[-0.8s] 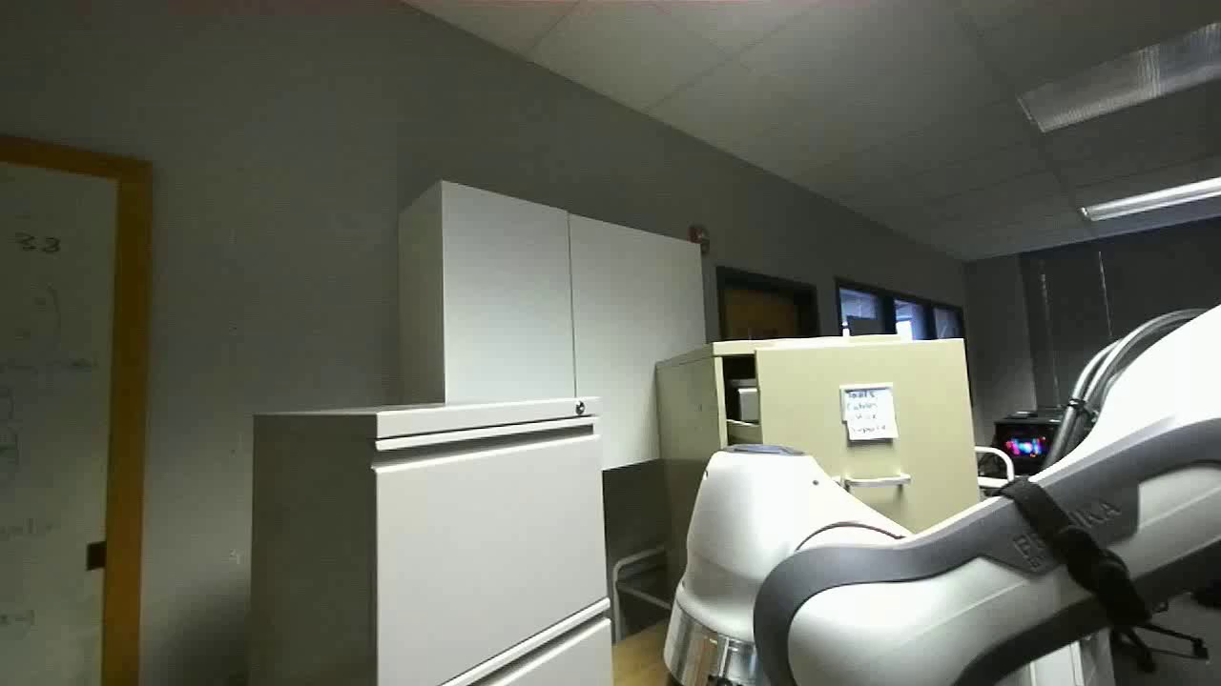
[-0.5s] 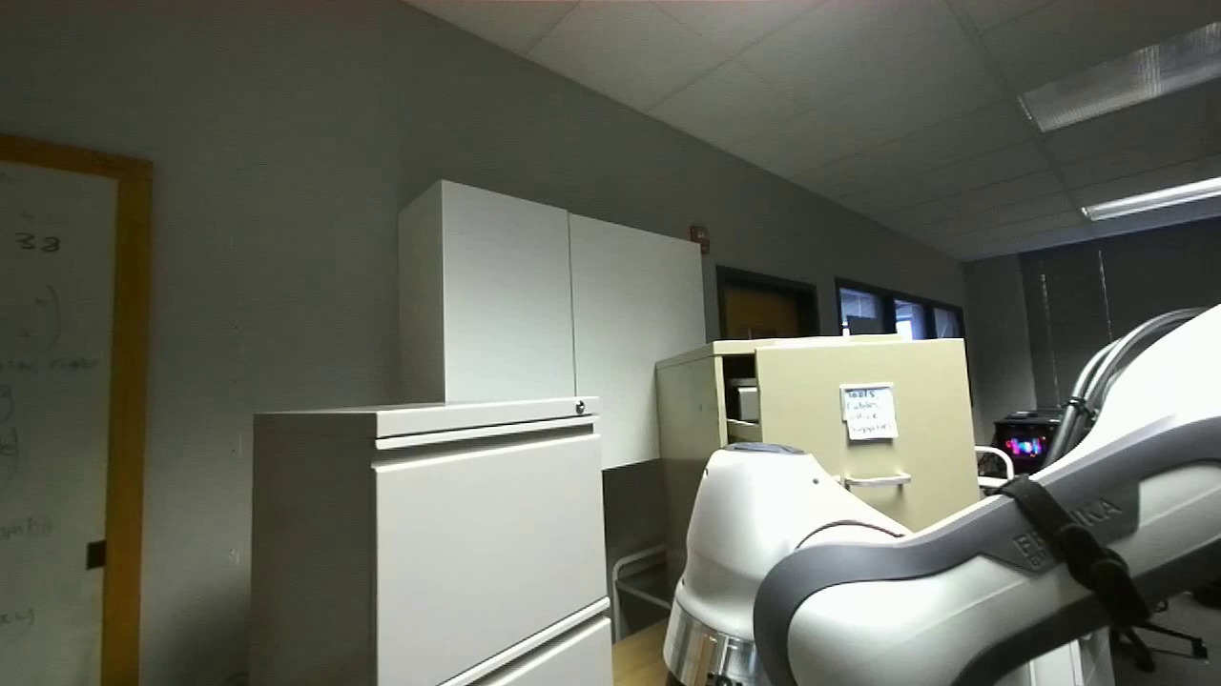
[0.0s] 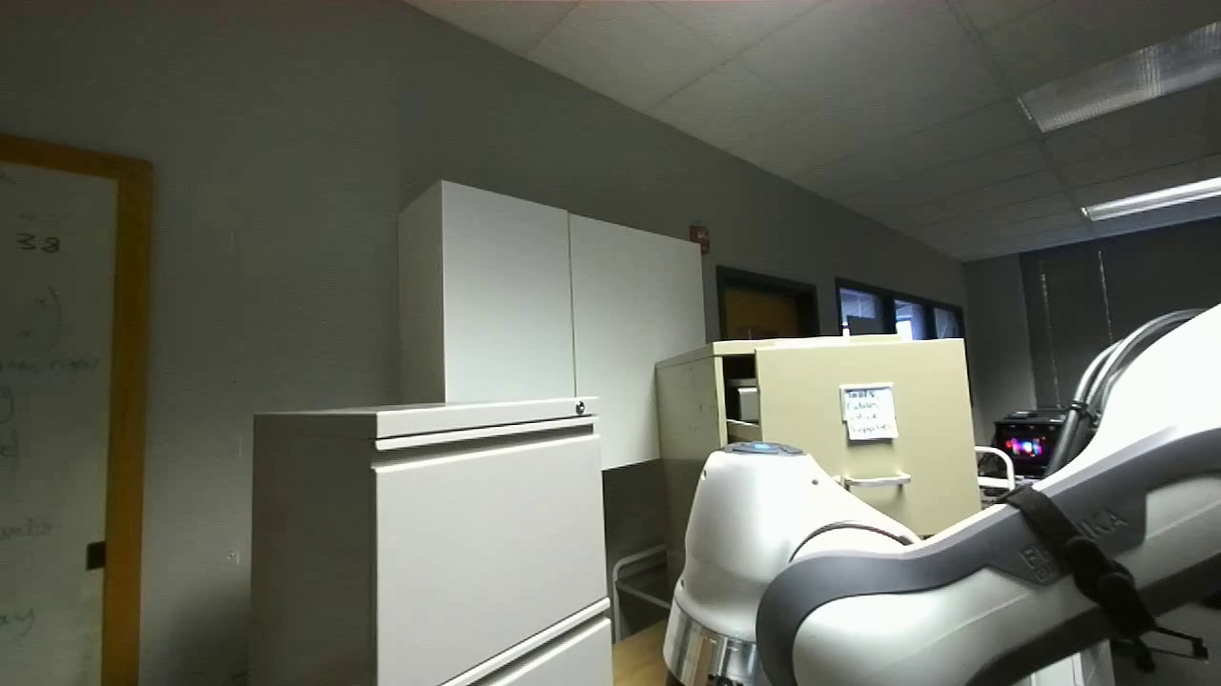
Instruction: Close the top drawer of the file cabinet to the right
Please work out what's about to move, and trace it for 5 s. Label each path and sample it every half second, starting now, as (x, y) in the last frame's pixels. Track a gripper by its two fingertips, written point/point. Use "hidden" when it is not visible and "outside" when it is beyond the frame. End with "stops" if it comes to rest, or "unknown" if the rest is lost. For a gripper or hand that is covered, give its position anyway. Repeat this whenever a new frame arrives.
beige file cabinet drawer with paper label: (843, 440) (843, 440) (843, 440) (843, 440) (843, 440) (843, 440) (843, 440) (843, 440) (838, 439) (827, 436) (813, 434)
gripper: outside outside (701, 628)/(678, 633) (734, 529)/(734, 529) (777, 460)/(776, 460) (806, 434)/(805, 434) (818, 432)/(817, 432) (789, 445)/(789, 445) (782, 443)/(782, 443) (774, 441)/(774, 441) (762, 438)/(761, 439)

